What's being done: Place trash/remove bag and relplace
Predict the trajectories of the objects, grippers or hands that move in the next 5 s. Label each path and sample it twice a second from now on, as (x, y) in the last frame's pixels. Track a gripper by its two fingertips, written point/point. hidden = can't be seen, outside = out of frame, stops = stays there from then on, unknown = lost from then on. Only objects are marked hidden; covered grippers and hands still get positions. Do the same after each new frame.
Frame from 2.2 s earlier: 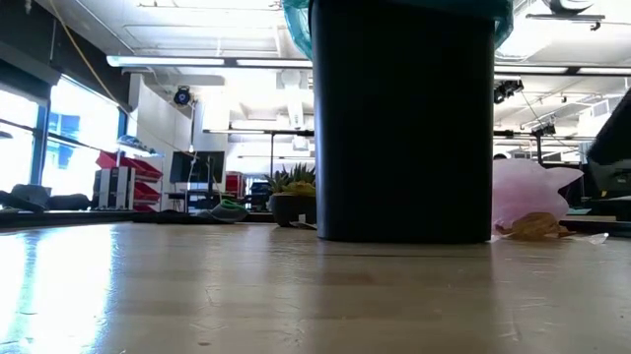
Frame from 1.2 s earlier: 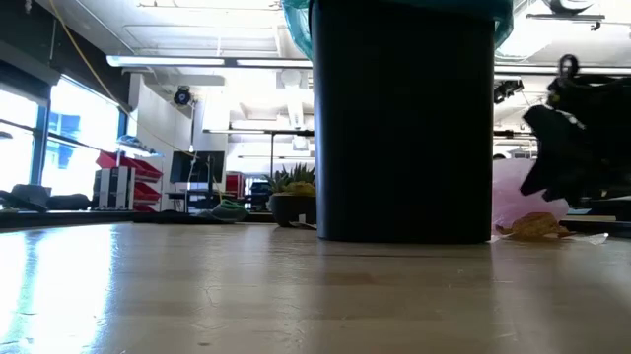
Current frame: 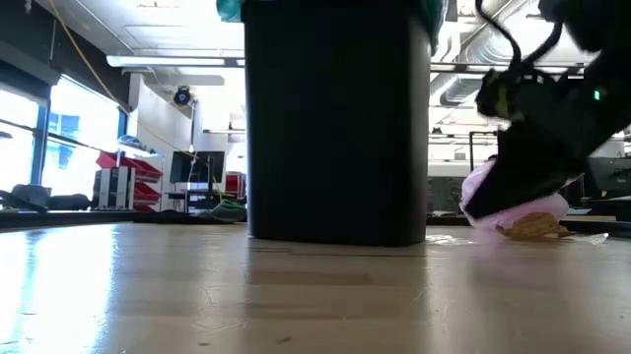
black trash bin with teal liner: (336, 116) (336, 116) (336, 116) (336, 116) (335, 116) (369, 120) (376, 120) stops
clear plastic wrapper: (449, 239) (449, 239) (449, 239) (447, 237) (446, 236) (527, 245) hidden hidden hidden hidden hidden
right gripper: (467, 211)/(475, 217) (450, 235)/(455, 239) (443, 231)/(448, 235) (447, 235)/(452, 239) (451, 239)/(456, 243) (537, 245)/(546, 250) (594, 12)/(603, 18) outside outside outside outside

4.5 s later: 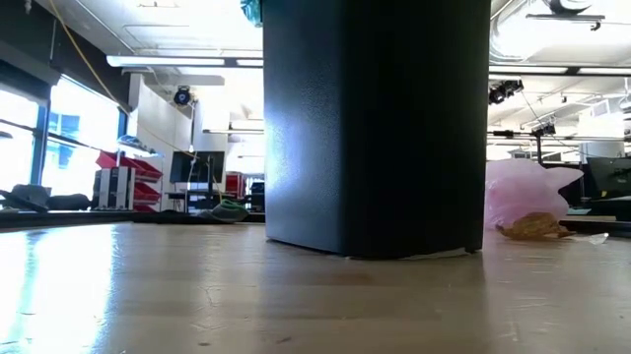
crumpled brown paper: (534, 227) (534, 227) (534, 227) (534, 227) (534, 227) (534, 227) (531, 228) (507, 187) (490, 88) hidden hidden
clear plastic wrapper: (572, 238) (572, 238) (572, 238) (572, 238) (572, 238) (572, 238) (574, 239) (542, 239) stops
right gripper: outside outside outside (587, 151)/(597, 158) (551, 200)/(562, 211) (529, 218)/(536, 223) (523, 234)/(528, 239) (484, 170)/(491, 174) (478, 63)/(485, 67) outside outside

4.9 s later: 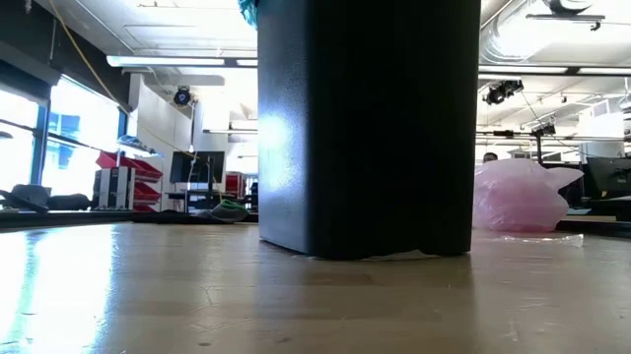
clear plastic wrapper: (541, 239) (541, 239) (541, 239) (541, 239) (541, 239) (541, 239) (531, 235) (549, 221) hidden hidden hidden
right gripper: outside outside outside (573, 78)/(579, 84) (558, 176)/(565, 182) (541, 228)/(551, 232) (523, 235)/(531, 237) (538, 212)/(545, 216) outside outside outside

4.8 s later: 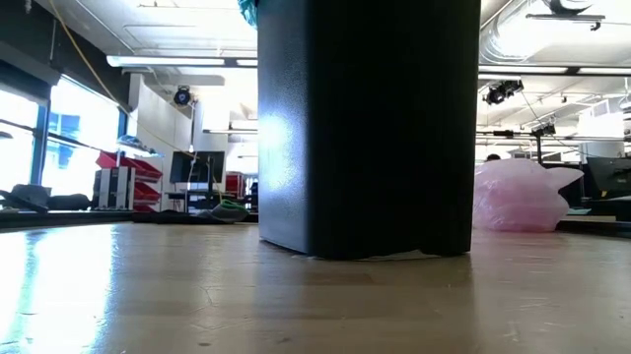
black trash bin with teal liner: (367, 120) (367, 120) (376, 120) (412, 120) (455, 120) (469, 120) stops
creased white paper: hidden hidden hidden hidden (324, 226) (324, 226) (324, 226) (324, 226) (324, 226) (311, 228) (295, 231)
left gripper: outside outside (248, 112)/(252, 109) (320, 187)/(324, 183) (364, 196)/(368, 193) (339, 169)/(343, 165) (300, 141)/(301, 137) (308, 178)/(305, 175) (316, 215)/(309, 213) (296, 229)/(293, 227) (270, 237)/(272, 234)

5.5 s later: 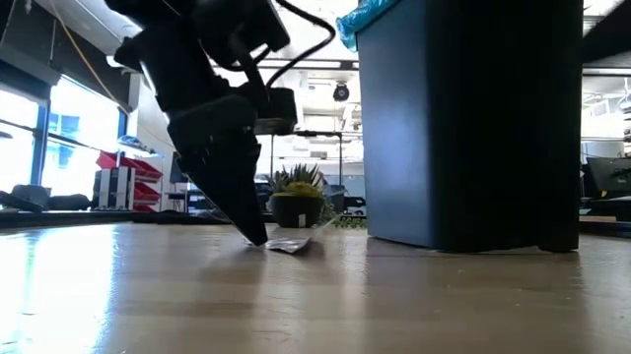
creased white paper: (290, 241) (292, 247) (285, 250) (279, 253) (274, 257) (277, 258) (274, 135) (377, 234) (429, 290) (429, 293) (446, 291)
left gripper: (259, 244)/(264, 241) (256, 248)/(261, 245) (242, 253)/(249, 248) (239, 250)/(247, 246) (240, 246)/(248, 241) (243, 243)/(251, 238) (198, 262)/(215, 250) (199, 262)/(215, 249) (232, 237)/(244, 225) (290, 193)/(297, 181) (380, 230)/(371, 234)
right gripper: (574, 57)/(621, 98) (379, 142)/(431, 185) (314, 205)/(370, 244) (296, 216)/(348, 253) (287, 214)/(331, 246) (307, 241)/(322, 239) (310, 84)/(322, 86) outside outside (478, 254)/(547, 258) (485, 261)/(532, 265)

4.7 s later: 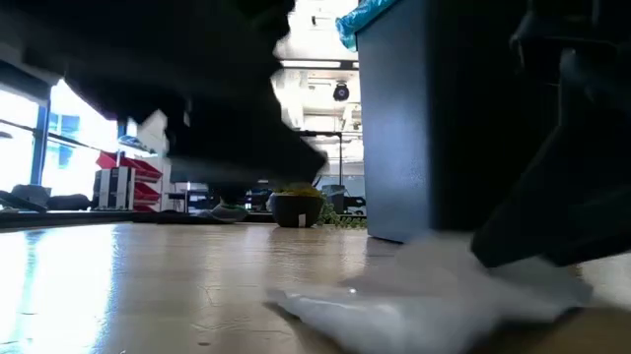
creased white paper: (429, 295) (462, 287) (419, 209) (370, 133) hidden hidden (357, 2) hidden hidden hidden hidden
left gripper: (317, 173)/(321, 160) (435, 279)/(413, 299) (360, 189)/(343, 200) (262, 79)/(254, 73) outside outside outside outside outside outside outside
right gripper: (478, 254)/(547, 258) (490, 267)/(518, 271) (450, 182)/(465, 187) (407, 94)/(418, 100) outside outside outside outside outside outside outside

